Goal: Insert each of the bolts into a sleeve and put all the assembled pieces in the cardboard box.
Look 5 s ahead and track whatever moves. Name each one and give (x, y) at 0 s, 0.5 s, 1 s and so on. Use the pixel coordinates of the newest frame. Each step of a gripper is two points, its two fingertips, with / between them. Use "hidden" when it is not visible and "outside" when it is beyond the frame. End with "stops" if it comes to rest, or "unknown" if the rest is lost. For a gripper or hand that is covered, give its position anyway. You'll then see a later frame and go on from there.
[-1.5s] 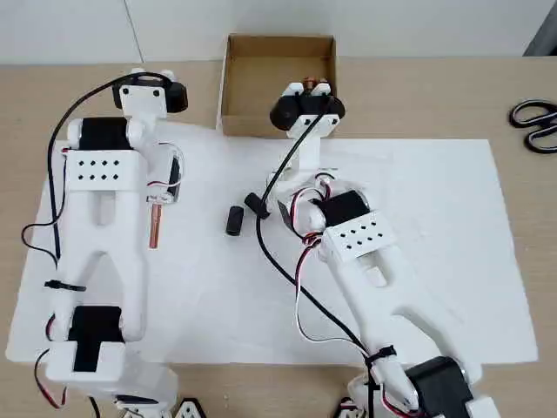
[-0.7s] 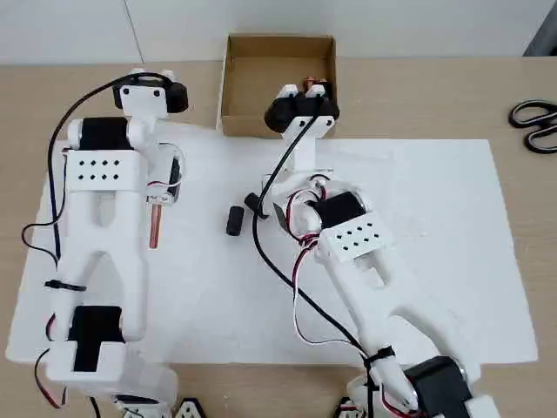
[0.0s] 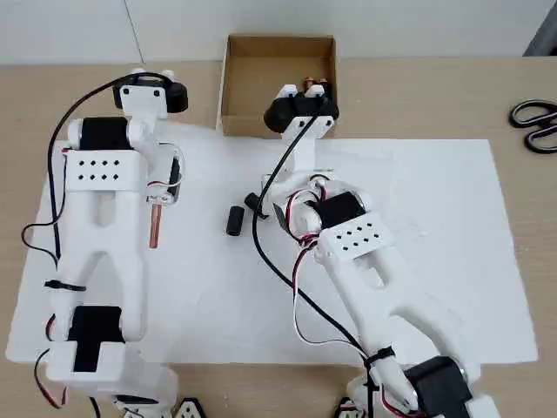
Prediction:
copper-colored bolt: (156, 216) (151, 215) (145, 215) (139, 215) (130, 221) (128, 223) (129, 224) stops
left gripper: (153, 193)/(163, 194) (147, 193)/(157, 194) (141, 193)/(151, 193) (135, 193)/(144, 193) (125, 198)/(135, 198) (124, 200)/(134, 200) (124, 201)/(134, 201) stops
right gripper: (278, 192)/(305, 193) (304, 185)/(330, 188) (329, 178)/(356, 183) (345, 173)/(371, 180) (321, 178)/(348, 185) (291, 185)/(317, 189) (259, 192)/(285, 193) (244, 197)/(270, 193) (231, 200)/(258, 195) (228, 199)/(254, 198) (226, 205)/(252, 205)

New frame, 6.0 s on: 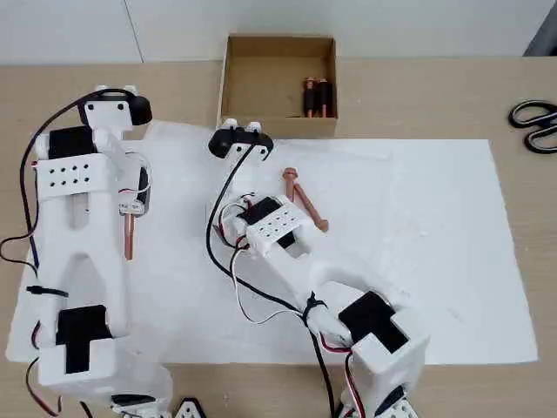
copper-colored bolt: (129, 227) (129, 227) (129, 227) (133, 227) (144, 224) (164, 217) (178, 212) (190, 212) (218, 203) (249, 184) (254, 175)
black sleeve: hidden hidden hidden hidden hidden hidden (335, 176) hidden hidden (363, 200) (353, 202)
left gripper: (124, 205)/(134, 205) (124, 205)/(134, 205) (124, 205)/(134, 205) (129, 204)/(139, 204) (140, 201)/(150, 201) (160, 195)/(170, 195) (175, 190)/(184, 191) (188, 190)/(197, 191) (216, 181)/(226, 182) (245, 163)/(255, 163) (249, 157)/(260, 157)
right gripper: (221, 218)/(247, 220) (224, 218)/(245, 221) (226, 219)/(243, 221) (224, 201)/(241, 201) (244, 188)/(261, 187) (296, 183)/(314, 180) (330, 178)/(348, 174) (339, 185)/(358, 181) (348, 199)/(368, 196) (350, 197)/(371, 195) (340, 200)/(362, 197)

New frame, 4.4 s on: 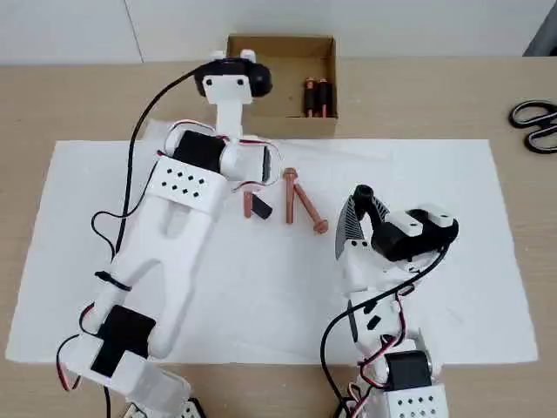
copper-colored bolt: (248, 185) (253, 177) (258, 169) (263, 160) (257, 158) (252, 154) (265, 156) (275, 156) (280, 154) (297, 167) (297, 171)
black sleeve: (365, 199) (355, 201) (346, 203) (336, 206) (332, 218) (332, 218) (333, 214) (333, 211) (333, 210) (326, 219) (314, 222)
left gripper: (244, 165)/(254, 165) (248, 158)/(259, 158) (252, 151)/(264, 151) (257, 145)/(269, 145) (251, 142)/(263, 142) (244, 139)/(256, 138) (258, 140)/(270, 139) (269, 141)/(281, 139) (272, 139)/(283, 136) (291, 152)/(302, 150) (289, 156)/(301, 154)
right gripper: (352, 197)/(373, 195) (342, 199)/(364, 197) (333, 202)/(354, 198) (324, 205)/(345, 199) (320, 218)/(341, 212) (320, 218)/(341, 212) (321, 213)/(342, 208) (321, 210)/(342, 204) (321, 209)/(342, 204) (314, 219)/(335, 213) (302, 224)/(323, 217)

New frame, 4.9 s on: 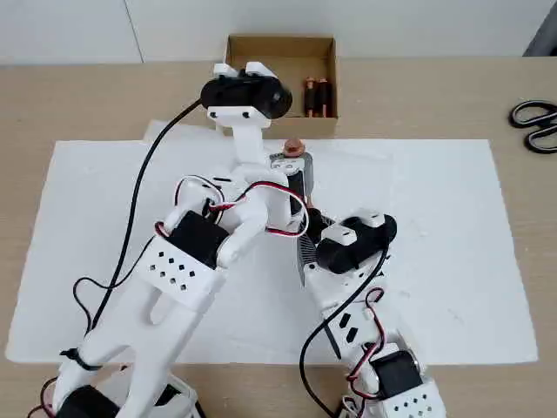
copper-colored bolt: (297, 172) (297, 166) (296, 167) (294, 169) (298, 174) (301, 179) (302, 179) (301, 178) (301, 182) (303, 188) (306, 196)
left gripper: (289, 157)/(301, 156) (290, 151)/(302, 149) (288, 152)/(300, 151) (286, 154)/(298, 153) (290, 159)/(302, 159) (293, 164)/(305, 163) (293, 164)/(305, 163) (292, 164)/(304, 163) (292, 168)/(304, 168) (292, 176)/(313, 177) (294, 185)/(328, 188)

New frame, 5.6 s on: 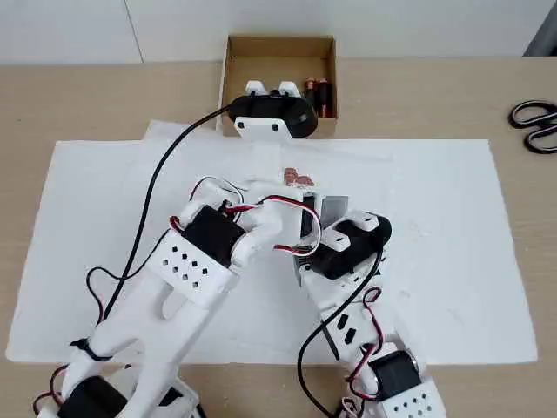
copper-colored bolt: (309, 206) (328, 203) (347, 200) (343, 163) (305, 74) (283, 78) (283, 89) hidden hidden (294, 98) (294, 98)
black sleeve: hidden hidden hidden (343, 158) (305, 70) (281, 71) (279, 82) hidden hidden (294, 94) (294, 94)
left gripper: (296, 197)/(346, 202) (219, 195)/(279, 195) (142, 193)/(213, 189) (98, 197)/(173, 190) (105, 209)/(175, 203) (106, 212)/(177, 206) (106, 211)/(177, 206) (107, 209)/(178, 204) (112, 197)/(186, 194) (96, 199)/(170, 196) (50, 220)/(116, 215)
right gripper: (297, 224)/(318, 216) (315, 211)/(337, 204) (334, 198)/(356, 193) (331, 157)/(352, 152) (295, 74)/(315, 70) (274, 76)/(291, 71) (272, 84)/(291, 79) (277, 76)/(309, 69) (315, 73)/(346, 68) (339, 80)/(370, 74) (343, 101)/(372, 92)

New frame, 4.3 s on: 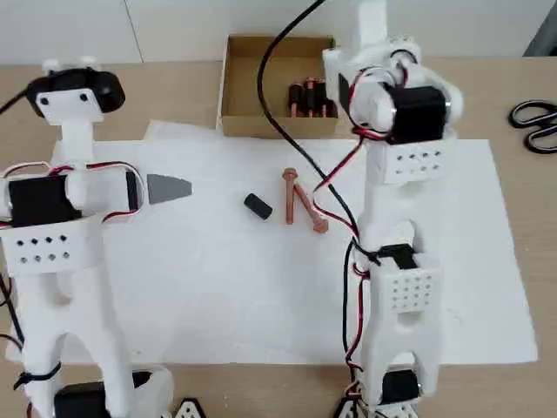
left gripper: (115, 191)/(191, 188) (69, 212)/(137, 207) (53, 227)/(118, 223) (96, 224)/(159, 221) (133, 233)/(194, 235) (105, 249)/(163, 245) (77, 261)/(131, 251) (69, 264)/(123, 253) stops
right gripper: (338, 71)/(369, 67) (341, 93)/(371, 85) (349, 125)/(378, 116) (374, 159)/(403, 154) (362, 183)/(389, 183) (302, 203)/(326, 194) (256, 216)/(277, 197) (247, 218)/(265, 197) (249, 217)/(265, 196) (250, 216)/(264, 197) (253, 208)/(264, 195)

